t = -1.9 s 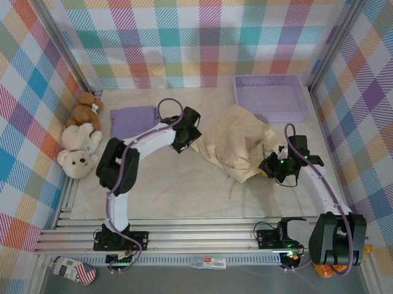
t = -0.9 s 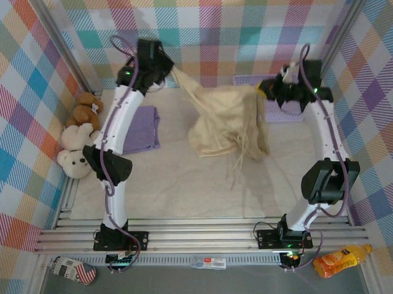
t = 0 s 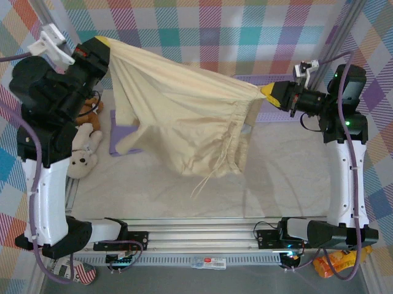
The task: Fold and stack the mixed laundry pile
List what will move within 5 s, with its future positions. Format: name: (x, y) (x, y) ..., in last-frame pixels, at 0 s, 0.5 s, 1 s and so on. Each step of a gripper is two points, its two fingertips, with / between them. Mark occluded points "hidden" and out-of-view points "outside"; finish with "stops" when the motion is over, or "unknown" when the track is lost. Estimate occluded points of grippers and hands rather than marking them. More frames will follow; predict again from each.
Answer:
beige drawstring shorts: (181, 113) (190, 131) (199, 149) (201, 153) (205, 154) (206, 155) (206, 156) (207, 156) (208, 157) (208, 157) (206, 160)
robot's left gripper: (103, 38)/(103, 38) (151, 63)/(162, 55) (154, 120)/(171, 110) (165, 135)/(181, 125) (167, 127)/(183, 118) (163, 129)/(183, 125) (166, 163)/(174, 158) (182, 158)/(187, 158) (158, 157)/(158, 157) (178, 155)/(181, 154) (160, 154)/(161, 154)
robot's right gripper: (263, 90)/(263, 90) (248, 99)/(251, 107) (246, 128)/(254, 135) (243, 162)/(249, 164) (258, 169)/(258, 169) (252, 164)/(261, 167) (244, 170)/(254, 174) (245, 171)/(254, 175) (253, 169)/(261, 174) (252, 168)/(260, 173) (253, 175)/(259, 179)

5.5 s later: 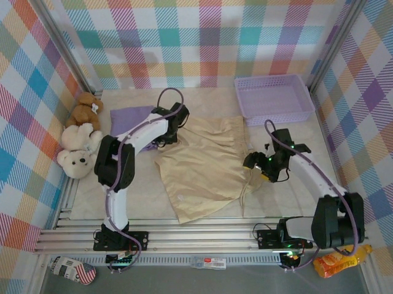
beige drawstring shorts: (204, 163) (202, 164) (200, 165) (199, 165) (201, 167) (202, 156) (198, 139) (195, 132) (196, 132) (198, 133) (201, 139)
robot's left gripper: (156, 141)/(163, 141) (172, 186)/(191, 179) (170, 208)/(190, 205) (154, 218)/(169, 211) (167, 212)/(168, 212) (169, 175)/(169, 175) (163, 119)/(163, 119) (160, 108)/(174, 95) (169, 125)/(182, 114) (170, 140)/(184, 132) (171, 145)/(186, 139)
robot's right gripper: (246, 167)/(261, 176) (254, 169)/(268, 177) (253, 182)/(253, 183) (253, 183)/(253, 183) (253, 184)/(253, 185) (252, 175)/(252, 175) (247, 134)/(247, 135) (251, 117)/(259, 131) (231, 134)/(241, 141) (236, 146)/(248, 151) (251, 154)/(252, 154)

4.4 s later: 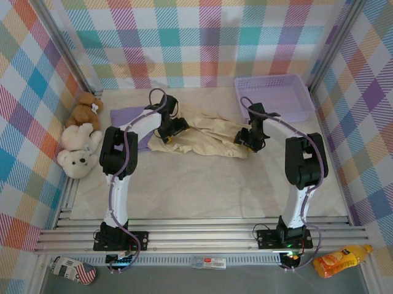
beige drawstring shorts: (198, 133) (200, 135) (202, 158) (202, 159) (201, 161) (200, 163) (200, 163) (200, 160) stops
robot's left gripper: (171, 139)/(185, 130) (171, 142)/(185, 136) (166, 169)/(184, 165) (172, 156)/(184, 152) (172, 177)/(177, 176) (170, 142)/(187, 136) (173, 148)/(182, 145) (181, 118)/(186, 117) (172, 139)/(181, 136) (197, 150)/(200, 150) (194, 156)/(196, 156)
robot's right gripper: (238, 144)/(248, 149) (246, 151)/(246, 151) (258, 170)/(262, 172) (238, 149)/(243, 150) (246, 159)/(250, 162) (242, 142)/(250, 147) (241, 141)/(249, 147) (241, 140)/(249, 145) (243, 147)/(254, 152) (239, 162)/(256, 172) (226, 160)/(243, 168)

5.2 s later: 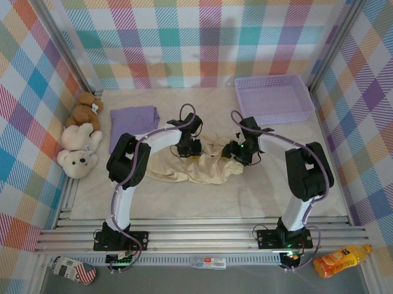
beige drawstring shorts: (195, 159) (209, 159) (225, 156) (215, 158) (207, 160) (206, 159) (206, 159) (202, 157) (205, 148) stops
robot's left gripper: (193, 156)/(196, 156) (209, 158)/(213, 158) (191, 156)/(199, 154) (188, 171)/(193, 170) (187, 169)/(193, 168) (156, 158)/(170, 155) (204, 146)/(210, 145) (195, 159)/(199, 158) (198, 131)/(211, 132) (195, 159)/(200, 158) (183, 155)/(197, 156)
robot's right gripper: (224, 158)/(234, 162) (250, 150)/(252, 150) (261, 138)/(263, 138) (233, 141)/(235, 142) (199, 147)/(212, 152) (215, 124)/(227, 129) (217, 145)/(220, 146) (216, 156)/(218, 158) (217, 143)/(221, 145) (229, 147)/(231, 148) (225, 155)/(228, 156)

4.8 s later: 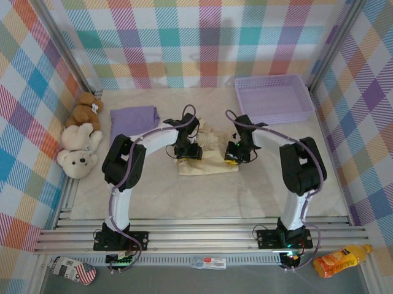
beige drawstring shorts: (206, 151) (203, 152) (201, 153) (200, 153) (199, 153) (195, 153) (183, 142) (169, 128) (157, 125) (146, 128) (136, 132)
robot's left gripper: (187, 158)/(197, 159) (181, 168)/(189, 167) (176, 144)/(191, 141) (180, 138)/(189, 135) (163, 134)/(181, 127) (167, 152)/(183, 147) (182, 153)/(185, 153) (162, 127)/(163, 127) (126, 125)/(127, 124) (106, 136)/(118, 128) (97, 137)/(116, 125)
robot's right gripper: (227, 160)/(230, 162) (218, 153)/(220, 154) (216, 141)/(221, 144) (213, 138)/(216, 140) (216, 130)/(233, 138) (212, 152)/(231, 157) (210, 154)/(213, 154) (191, 119)/(191, 119) (161, 120)/(161, 121) (151, 114)/(161, 123) (172, 115)/(187, 121)

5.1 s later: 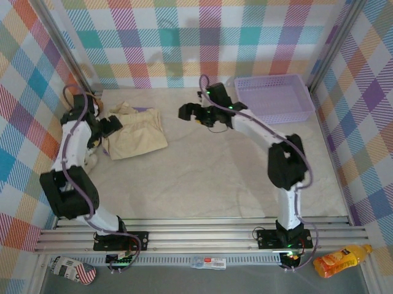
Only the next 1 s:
robot's left gripper: (99, 141)/(118, 128) (118, 155)/(138, 149) (123, 147)/(143, 144)
robot's right gripper: (180, 115)/(196, 120) (251, 146)/(272, 148) (259, 143)/(279, 143)

